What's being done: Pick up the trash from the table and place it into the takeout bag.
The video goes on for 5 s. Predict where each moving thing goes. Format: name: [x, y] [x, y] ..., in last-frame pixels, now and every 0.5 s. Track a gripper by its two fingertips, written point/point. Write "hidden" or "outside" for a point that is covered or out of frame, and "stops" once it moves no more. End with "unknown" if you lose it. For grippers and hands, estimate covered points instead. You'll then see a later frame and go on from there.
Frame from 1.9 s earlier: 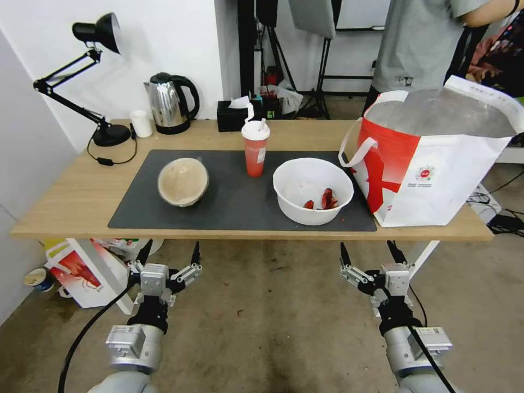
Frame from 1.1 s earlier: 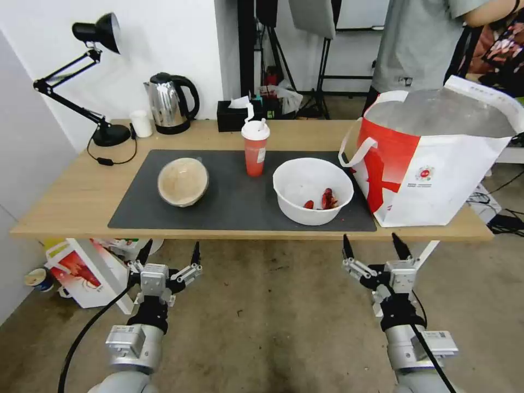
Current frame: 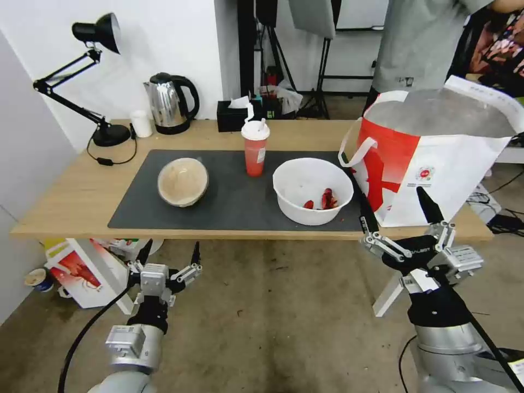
robot's right gripper: [417, 188]/[363, 195] [404, 183]/[356, 194] [389, 182]/[347, 195] [360, 159]/[324, 180] [340, 147]/[308, 175] [340, 139]/[311, 173] [355, 117]/[329, 158] [348, 132]/[325, 171] [323, 159]/[306, 197] [295, 183]/[282, 221] [258, 218]/[243, 255]

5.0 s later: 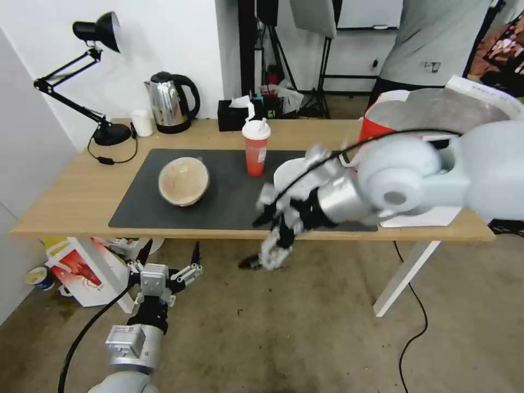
robot's right gripper: [258, 218]/[243, 255] [263, 219]/[246, 250] [279, 207]/[263, 238] [295, 197]/[278, 228] [308, 186]/[290, 214] [301, 174]/[283, 199] [303, 181]/[286, 204] [309, 188]/[293, 210] [307, 198]/[291, 220] [301, 200]/[286, 222] [296, 206]/[287, 218]

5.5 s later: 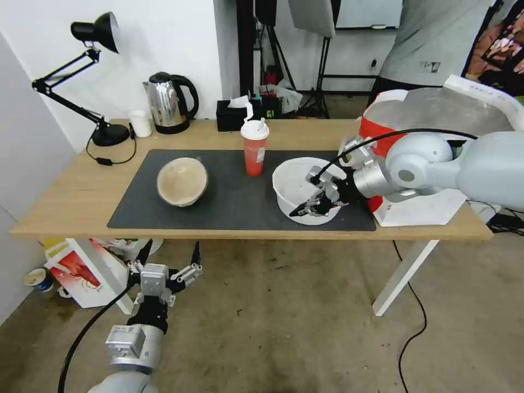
white plastic bowl with food scraps: [313, 191] [313, 191] [313, 191] [313, 191] [313, 191] [313, 191] [313, 191] [310, 190] [305, 188] [300, 187] [316, 188]
robot's right gripper: [292, 214]/[292, 214] [291, 212]/[291, 213] [296, 198]/[287, 210] [324, 184]/[308, 206] [314, 187]/[298, 207] [303, 183]/[288, 202] [289, 188]/[274, 207] [292, 195]/[279, 211] [285, 203]/[280, 209] [284, 205]/[284, 205] [287, 204]/[287, 205]

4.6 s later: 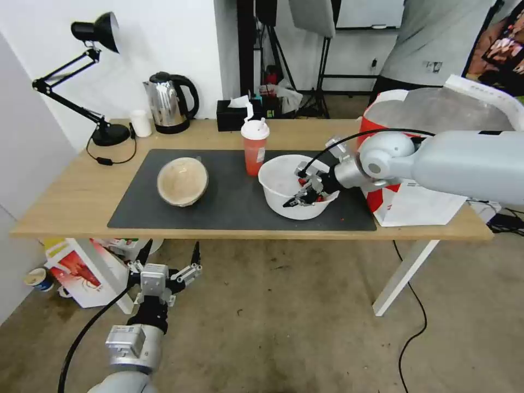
white plastic bowl with food scraps: [299, 187] [320, 188] [335, 181] [339, 171] [343, 148] [359, 122] [383, 99] [406, 76] [425, 74] [441, 85] [446, 102]
robot's right gripper: [285, 206]/[285, 206] [288, 203]/[288, 204] [311, 191]/[311, 191] [321, 182]/[321, 182] [321, 157]/[321, 157] [324, 125]/[324, 125] [342, 92]/[342, 92] [380, 75]/[380, 75] [407, 78]/[407, 78] [417, 93]/[417, 94] [419, 110]/[418, 110]

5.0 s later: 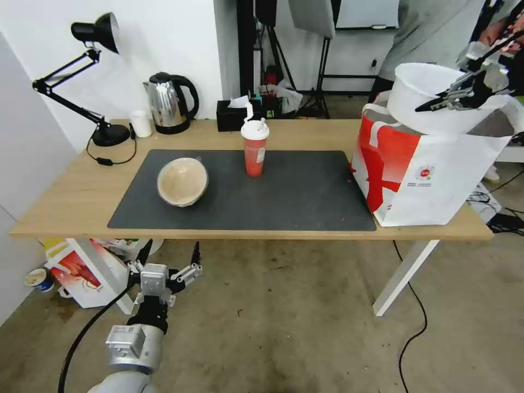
robot's right gripper: [419, 110]/[418, 110] [417, 99]/[415, 103] [421, 89]/[410, 108] [421, 57]/[398, 88] [398, 41]/[361, 71] [423, 41]/[368, 66] [464, 106]/[404, 122] [459, 153]/[398, 163] [480, 173]/[409, 176] [437, 218]/[373, 220] [419, 238]/[360, 240]

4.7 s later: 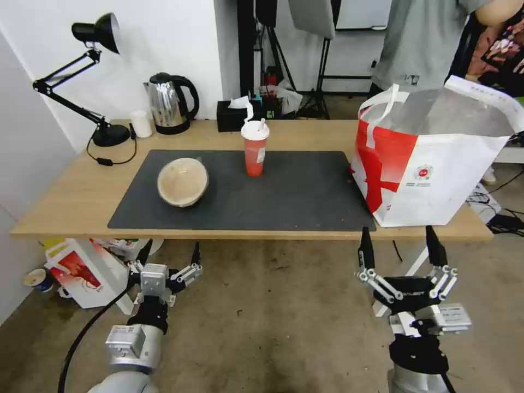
robot's right gripper: [427, 226]/[366, 228] [418, 243]/[359, 244] [411, 242]/[351, 245] [368, 200]/[316, 214] [356, 176]/[314, 190] [339, 165]/[302, 178] [325, 154]/[290, 166] [306, 160]/[273, 171] [296, 156]/[264, 167] [290, 157]/[260, 167] [291, 158]/[261, 167]

